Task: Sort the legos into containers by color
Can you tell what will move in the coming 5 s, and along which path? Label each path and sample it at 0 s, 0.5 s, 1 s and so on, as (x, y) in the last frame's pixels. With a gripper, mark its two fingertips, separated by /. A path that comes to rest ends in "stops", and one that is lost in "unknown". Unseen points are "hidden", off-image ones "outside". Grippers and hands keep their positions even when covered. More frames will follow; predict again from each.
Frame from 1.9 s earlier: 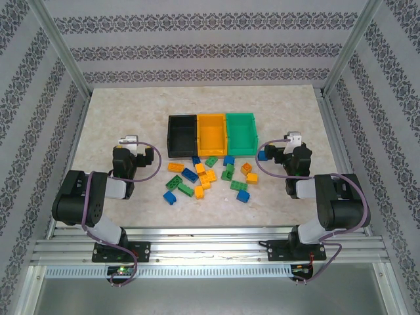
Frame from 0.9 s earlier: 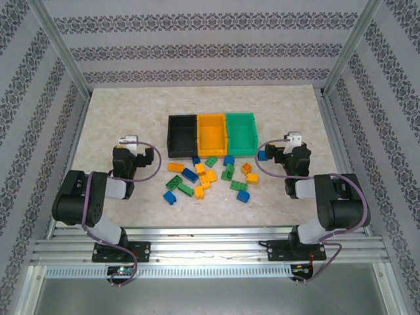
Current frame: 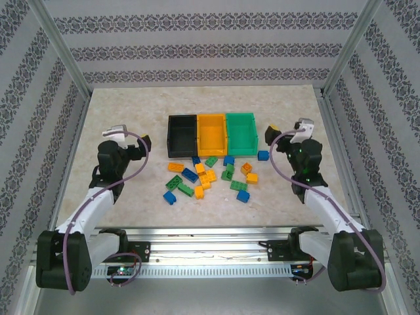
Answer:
long yellow brick: (175, 167) (175, 167) (175, 167) (172, 170) hidden hidden hidden (177, 130) stops
robot's left gripper: (122, 138)/(144, 136) (154, 172)/(172, 164) (162, 168)/(183, 167) (167, 166)/(180, 167) (163, 157)/(177, 158) (172, 131)/(190, 132) (160, 156)/(179, 157) (160, 155)/(179, 157) (162, 162)/(180, 165) stops
robot's right gripper: (271, 125)/(293, 128) (234, 150)/(254, 148) (232, 149)/(253, 146) (230, 151)/(251, 148) (228, 154)/(248, 149) (226, 155)/(247, 150) (223, 153)/(241, 149) (218, 156)/(233, 155) (220, 161)/(235, 159) (218, 160)/(232, 158) (222, 163)/(234, 161)

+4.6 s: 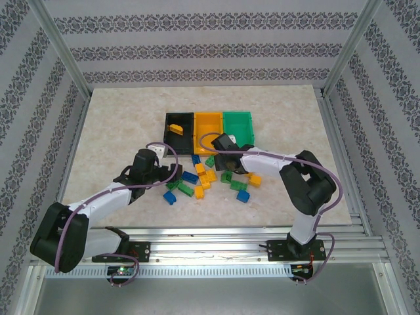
robot's left gripper: (162, 164)/(179, 167) (162, 163)/(180, 166) (164, 164)/(181, 168) (166, 165)/(183, 168) (151, 164)/(168, 163) (153, 166)/(168, 162) (154, 165)/(169, 161) stops
robot's right gripper: (221, 162)/(235, 160) (223, 163)/(232, 161) (225, 151)/(231, 150) (234, 132)/(240, 132) (230, 133)/(241, 133) (209, 146)/(223, 144) (208, 158)/(220, 157) (205, 158)/(218, 158) (209, 159)/(215, 159) (205, 147)/(209, 147) (202, 125)/(213, 125)

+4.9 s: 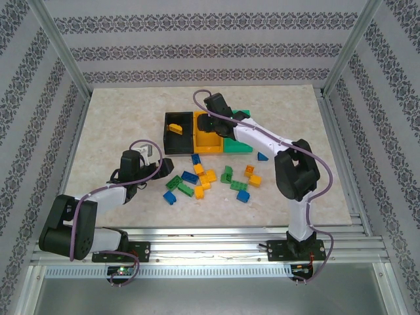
small green brick: (228, 171) hidden hidden (215, 161) hidden (203, 136) stops
square green brick: (226, 179) (226, 179) (225, 180) (224, 182) (224, 182) (224, 182) hidden hidden hidden hidden (211, 140)
robot's right gripper: (202, 123)/(211, 123) (217, 154)/(228, 153) (222, 170)/(231, 169) (209, 149)/(215, 149) (207, 139)/(218, 137) (218, 178)/(229, 174) (218, 178)/(224, 176) (210, 139)/(216, 137) (209, 144)/(219, 142) (230, 179)/(242, 176) (229, 186)/(242, 181)

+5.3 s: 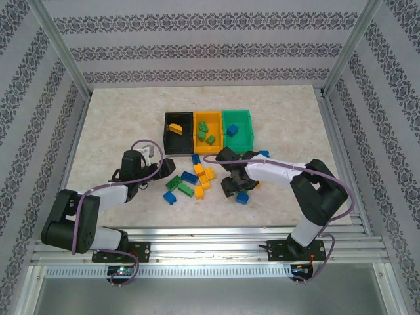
long green brick: (240, 188) (241, 193) (221, 160) (214, 141) stops
robot's left gripper: (160, 168)/(173, 163) (160, 168)/(173, 163) (160, 167)/(173, 163) (159, 165)/(173, 161) (162, 168)/(175, 164) (164, 167)/(177, 163) (169, 166)/(185, 165) (185, 168)/(202, 169) (190, 171)/(205, 173) (193, 172)/(201, 173) (186, 155)/(192, 156)
robot's right gripper: (230, 191)/(245, 185) (234, 190)/(241, 187) (214, 156)/(220, 155) (204, 127)/(217, 124) (219, 144)/(232, 141) (229, 152)/(241, 150) (226, 154)/(238, 151) (229, 152)/(242, 150) stops

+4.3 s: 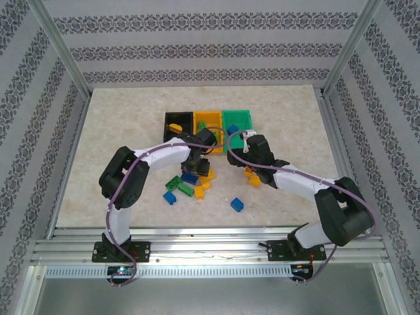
small yellow brick: hidden hidden (175, 142) hidden hidden (182, 134) (182, 134) (182, 134) hidden hidden hidden
robot's left gripper: (192, 171)/(202, 173) (192, 165)/(198, 166) (170, 138)/(179, 139) (180, 148)/(194, 151) (196, 169)/(208, 174) (204, 168)/(217, 173) (202, 171)/(213, 176) (201, 165)/(210, 169) (174, 131)/(187, 133) (181, 147)/(196, 151) (194, 167)/(207, 174)

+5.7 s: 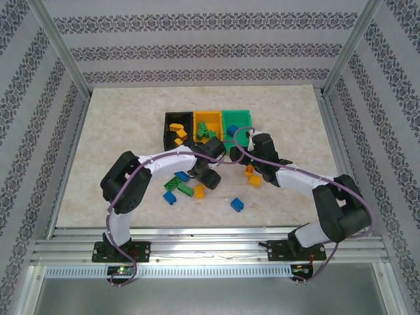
robot's left gripper: (199, 175)/(212, 184) (195, 178)/(208, 187) (198, 179)/(203, 182) (182, 146)/(188, 148) (174, 131)/(186, 134) (182, 163)/(197, 170) (181, 166)/(195, 174) (183, 166)/(190, 171) (182, 151)/(190, 155) (178, 153)/(192, 159) (180, 167)/(193, 172)

